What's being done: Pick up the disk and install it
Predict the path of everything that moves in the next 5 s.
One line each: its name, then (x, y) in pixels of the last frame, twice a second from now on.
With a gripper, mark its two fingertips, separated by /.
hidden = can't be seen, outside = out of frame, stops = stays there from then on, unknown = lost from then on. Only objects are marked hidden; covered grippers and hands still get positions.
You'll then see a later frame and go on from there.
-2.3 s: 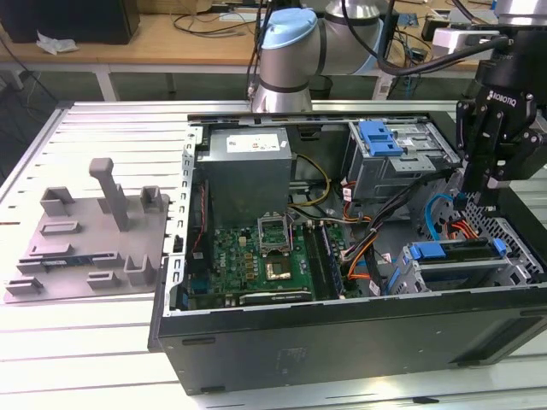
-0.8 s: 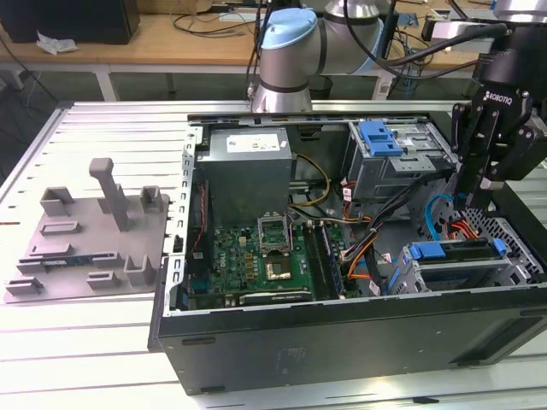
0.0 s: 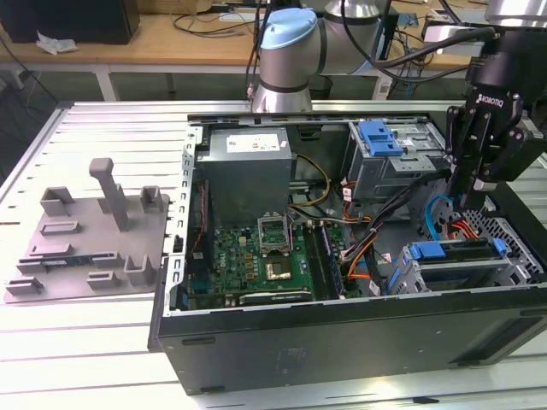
gripper: (456, 197)/(470, 208) (456, 197)/(469, 208) (458, 199)/(467, 206) (458, 199)/(467, 206) (458, 199)/(467, 206) (461, 202)/(464, 204) (461, 202)/(464, 204) (463, 204)/(466, 207) (468, 209)/(471, 211) (473, 214)/(476, 217) (475, 220)/(478, 223)

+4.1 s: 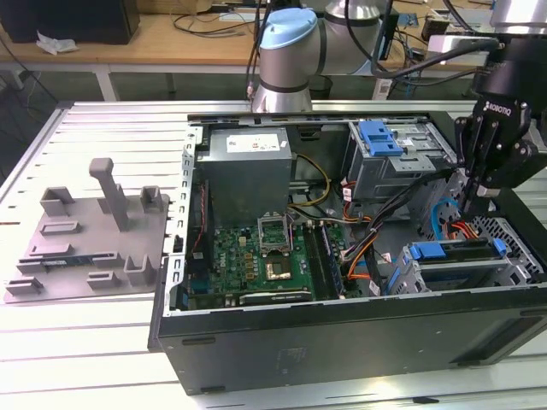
gripper: (470, 210)/(472, 212) (474, 217)/(477, 219) (475, 220)/(478, 223) (474, 222)/(477, 225) (472, 223)/(474, 227) (470, 225)/(472, 229) (465, 226)/(468, 230) (466, 228)/(468, 232) stops

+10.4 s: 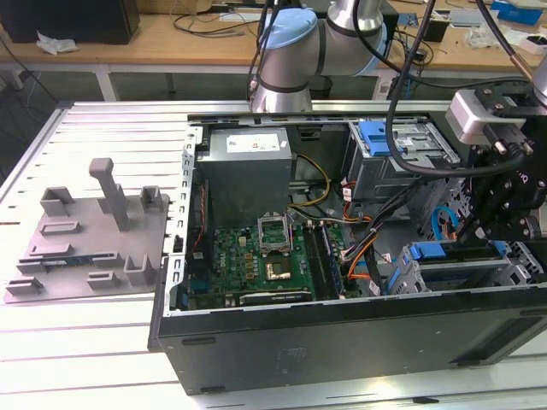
gripper: (466, 236)/(468, 241) (466, 236)/(468, 241) (466, 235)/(468, 240) (466, 235)/(468, 239) (465, 236)/(467, 240) (465, 237)/(467, 241) (463, 237)/(466, 242) (462, 239)/(464, 243) (461, 239)/(463, 243) (460, 231)/(468, 247) (466, 221)/(475, 240)

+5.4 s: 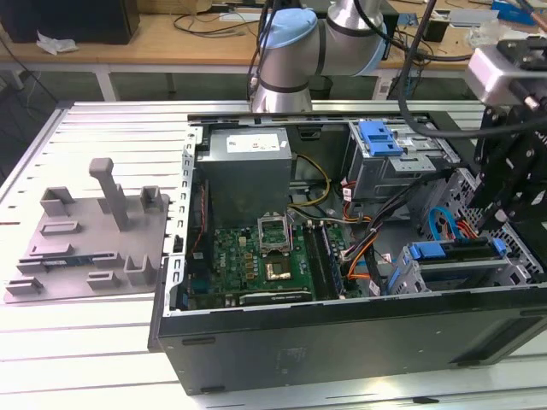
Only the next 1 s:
gripper: (476, 207)/(486, 226) (478, 204)/(488, 224) (483, 215)/(484, 215)

